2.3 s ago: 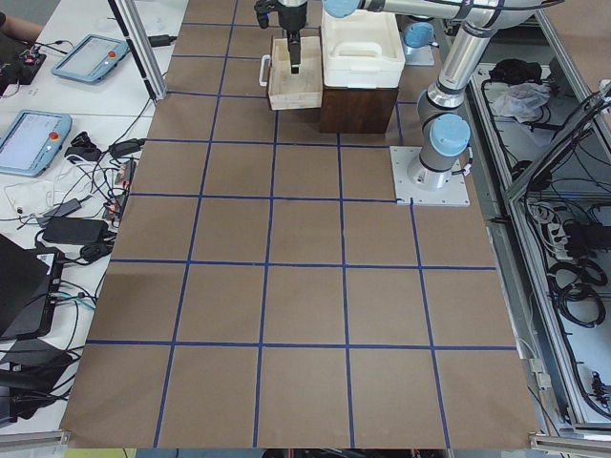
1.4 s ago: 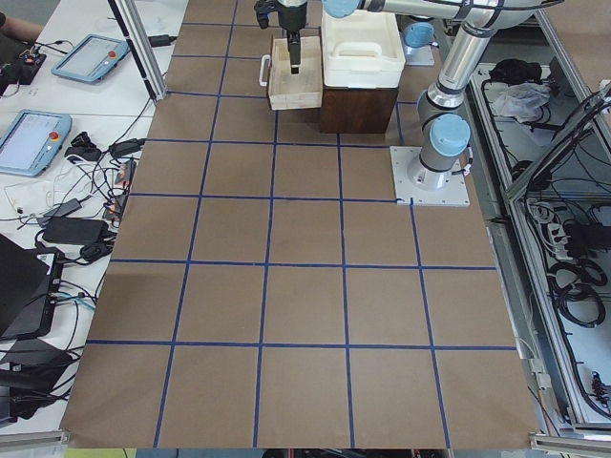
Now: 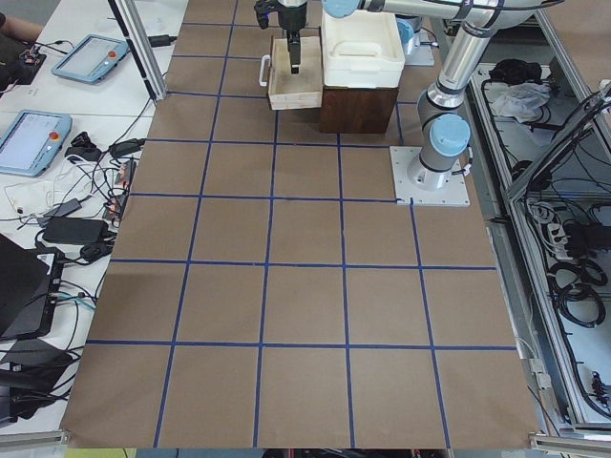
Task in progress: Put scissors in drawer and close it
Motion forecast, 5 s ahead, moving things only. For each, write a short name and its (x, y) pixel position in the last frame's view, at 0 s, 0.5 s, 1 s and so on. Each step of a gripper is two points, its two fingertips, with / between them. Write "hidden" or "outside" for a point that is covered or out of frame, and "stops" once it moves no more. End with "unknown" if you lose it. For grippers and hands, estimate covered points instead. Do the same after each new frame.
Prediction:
robot's right gripper: outside outside outside outside outside (312, 1)/outside (312, 4)/(296, 1) (313, 6)/(297, 4) stops

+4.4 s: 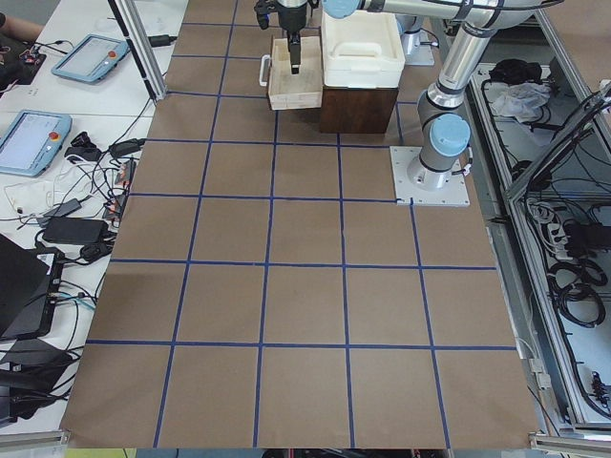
orange-handled scissors: hidden hidden hidden hidden hidden hidden hidden (281, 26) (284, 39) (290, 58) (293, 64)
robot's right gripper: (312, 7)/(297, 5) (309, 8)/(300, 6) (306, 5)/(300, 4) outside outside outside outside (287, 13)/(279, 13) (291, 35)/(283, 35) (295, 55)/(287, 55) (298, 63)/(290, 63)

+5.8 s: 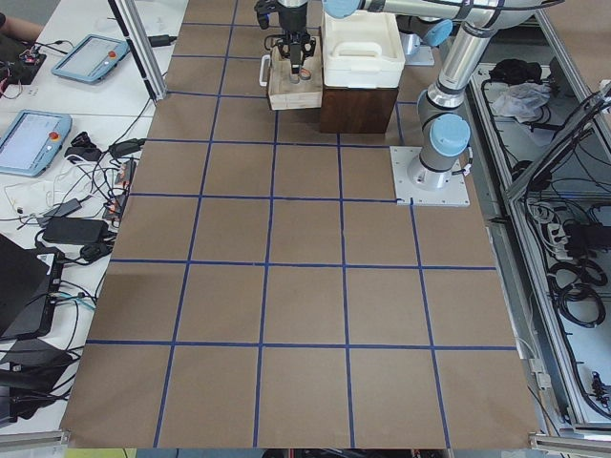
robot's right gripper: (302, 65)/(294, 65) (304, 65)/(296, 66) (307, 65)/(294, 65) (311, 63)/(288, 62) (303, 48)/(280, 43) (299, 6)/outside outside outside outside stops

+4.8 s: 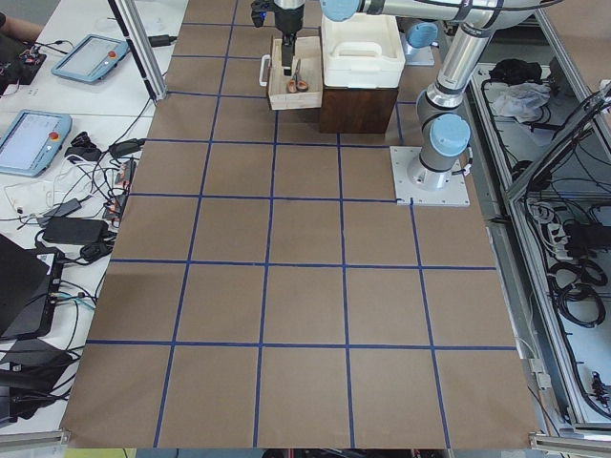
robot's left gripper: (288, 76)/(290, 57) (288, 77)/(290, 58) (286, 78)/(287, 59) (286, 77)/(286, 58) (285, 77)/(286, 59) (271, 80)/(271, 61) (241, 86)/(243, 67) (229, 90)/(232, 72) (236, 95)/(240, 78) (242, 96)/(246, 79) (249, 96)/(253, 80)

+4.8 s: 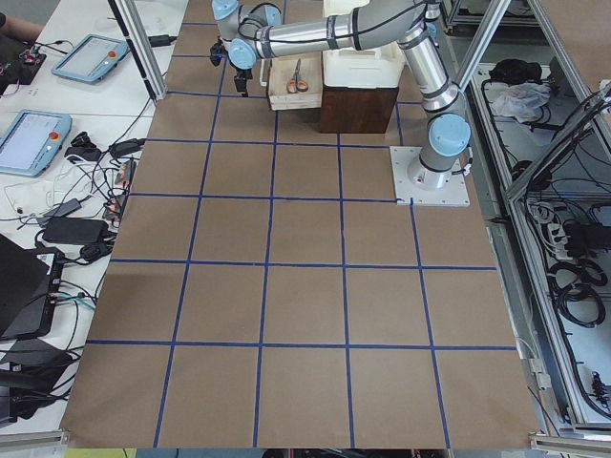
orange-handled scissors: (297, 80) (299, 80) (302, 79) (303, 79) (305, 79) (308, 79) (311, 79) (314, 79) stops
wooden drawer with white handle: (295, 73) (298, 73) (300, 73) (302, 73) (304, 73) (308, 73) (312, 73) (315, 73) stops
robot's left gripper: (246, 96)/(250, 80) (253, 95)/(256, 79) (258, 93)/(261, 76) (262, 91)/(264, 73) (267, 87)/(270, 70) (273, 88)/(275, 70) (279, 87)/(281, 70) (286, 87)/(288, 70) (289, 85)/(291, 68) (273, 86)/(275, 69) (267, 89)/(269, 72)

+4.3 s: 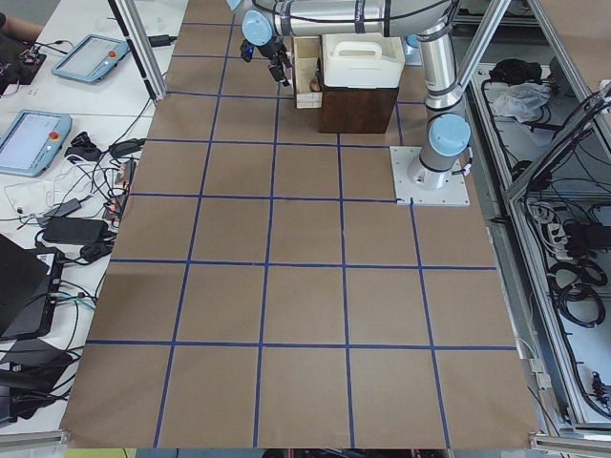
wooden drawer with white handle: (320, 73) (320, 73) (320, 73) (320, 73) (323, 72) (327, 72) (330, 72) (333, 72) (339, 72) (344, 72) (345, 72)
robot's left gripper: (284, 85)/(285, 68) (267, 87)/(269, 70) (270, 90)/(272, 74) (278, 91)/(280, 75) (284, 90)/(285, 73) (287, 90)/(288, 74) (290, 90)/(291, 74) (293, 90)/(294, 74) (299, 90)/(300, 74) (305, 89)/(306, 73) (308, 88)/(309, 73)

